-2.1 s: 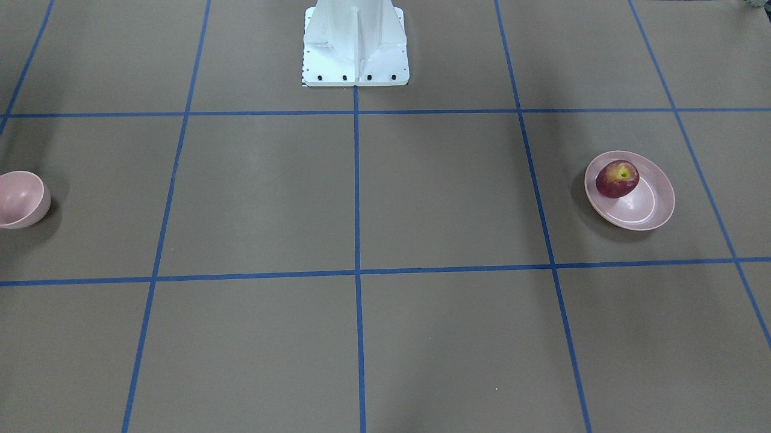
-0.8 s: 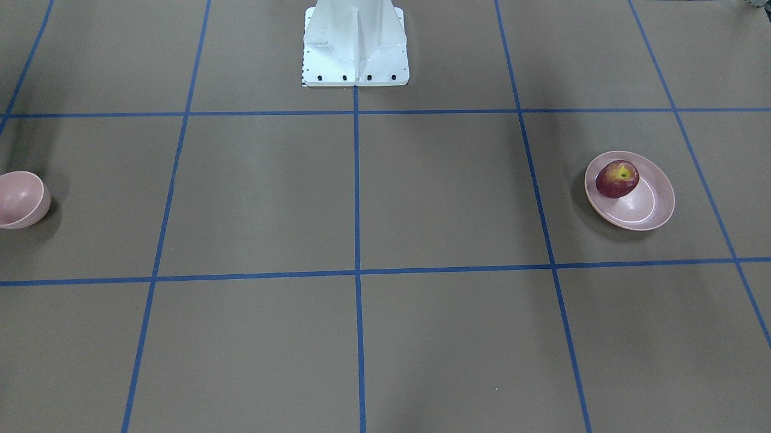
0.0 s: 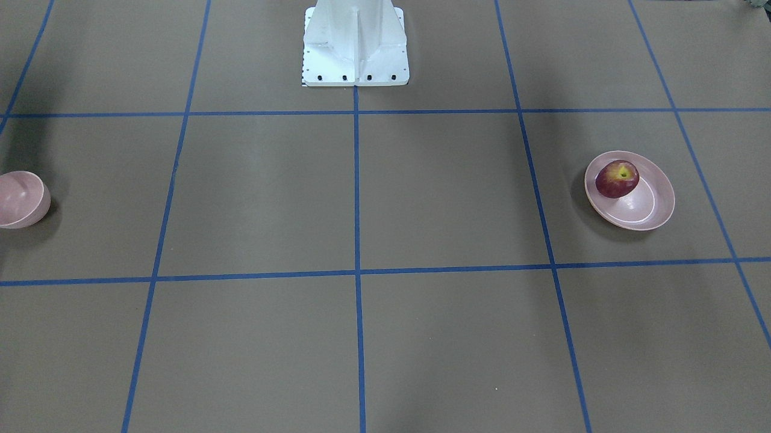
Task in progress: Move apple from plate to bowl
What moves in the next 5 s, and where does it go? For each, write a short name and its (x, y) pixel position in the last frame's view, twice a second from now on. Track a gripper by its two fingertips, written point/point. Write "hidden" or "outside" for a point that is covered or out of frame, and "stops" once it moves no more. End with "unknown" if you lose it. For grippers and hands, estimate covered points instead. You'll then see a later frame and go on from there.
small pink bowl: (21, 200) (26, 202) (31, 205) (119, 205) (266, 204) (332, 201) (352, 200) stops
robot's left gripper: outside outside outside outside outside outside outside outside outside outside outside/(747, 157)
robot's right gripper: outside (0, 200)/outside (2, 208)/(0, 208) (69, 218)/(67, 218) (254, 208)/(252, 208) (317, 203)/(315, 203) (330, 200)/(329, 199) (343, 203)/(318, 201) (311, 219)/(266, 216) (161, 255)/(107, 256) (3, 246)/outside

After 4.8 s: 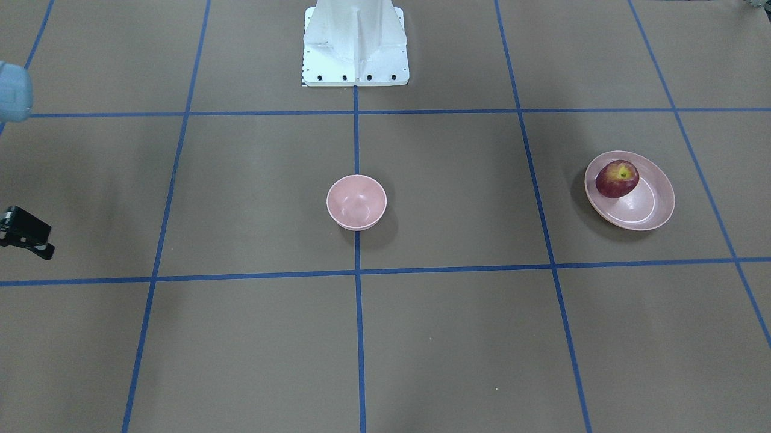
red apple: (617, 179) (617, 179) (617, 179) (618, 180) (620, 181) (595, 184) (558, 188) (520, 191) (433, 191) (356, 191) (354, 197)
robot's left gripper: outside (735, 173)/(690, 165) (663, 176)/(622, 171) (645, 178)/(605, 173) (639, 187)/(600, 182) (633, 192)/(600, 187) (616, 184)/(584, 178) (537, 198)/(500, 196) (414, 195)/(377, 198) (374, 197)/(339, 201) (372, 201)/(337, 204)
robot's right gripper: (50, 255)/outside outside outside stops

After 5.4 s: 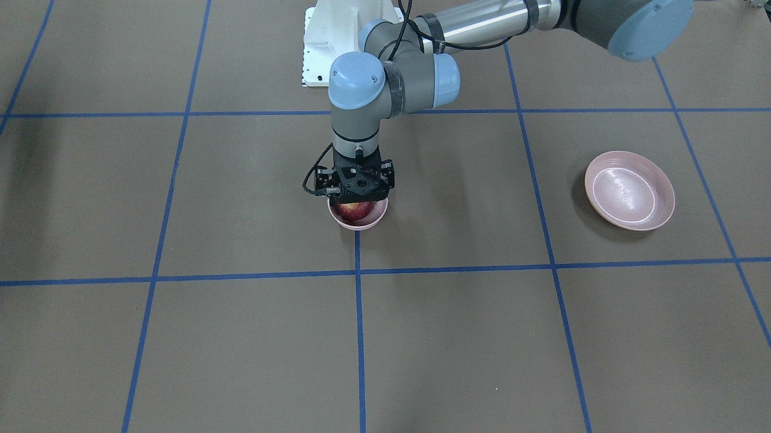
robot's left gripper: (376, 200)/(334, 204) (380, 194)/(337, 195) (476, 196)/(429, 193) (647, 202)/(595, 198) outside/(739, 173) outside outside stops

